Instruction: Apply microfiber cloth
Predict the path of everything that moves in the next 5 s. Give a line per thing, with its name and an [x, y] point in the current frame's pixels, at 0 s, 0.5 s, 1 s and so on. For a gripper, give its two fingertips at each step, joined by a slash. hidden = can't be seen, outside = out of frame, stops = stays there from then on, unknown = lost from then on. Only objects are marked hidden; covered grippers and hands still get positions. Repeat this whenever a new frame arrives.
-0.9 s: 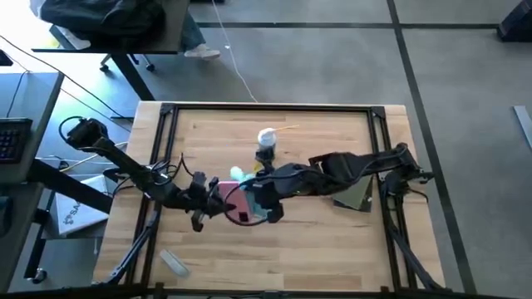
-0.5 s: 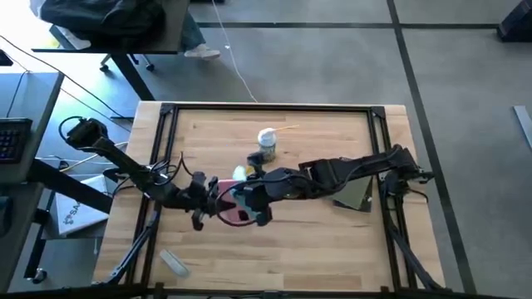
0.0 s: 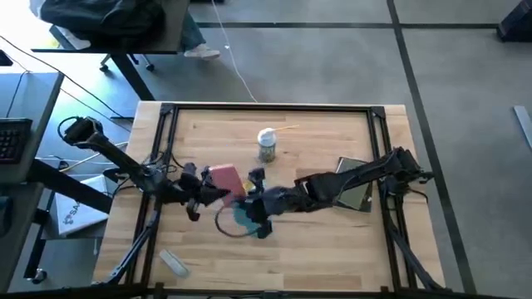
pink phone: [227, 184] [213, 163] [208, 169] [201, 175] hidden hidden [185, 185] stops
blue microfiber cloth: [248, 212] [259, 202] [284, 170] [281, 174] stops
left gripper: [231, 191]/[229, 193] [216, 165]/[214, 168] [209, 172]/[206, 173] [202, 175]/[199, 176] [196, 181]/[193, 181] [193, 184]/[188, 183] [193, 190]/[186, 180] [201, 193]/[194, 179] [208, 192]/[205, 177] [213, 190]/[213, 177] [214, 186]/[215, 177]
right gripper: [238, 207]/[239, 203] [257, 197]/[259, 194] [279, 168]/[282, 166] [275, 172]/[278, 167] [273, 174]/[277, 166] [268, 172]/[274, 159] [286, 172]/[290, 159] [329, 160]/[330, 149] [335, 166]/[335, 156] stops

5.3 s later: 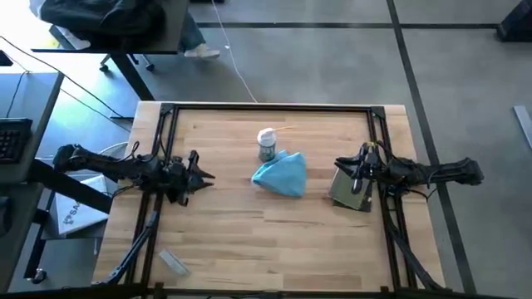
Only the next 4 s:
left gripper: [214, 184]/[216, 178] [210, 182]/[211, 178] [205, 180]/[206, 178] [209, 174]/[209, 171] stops

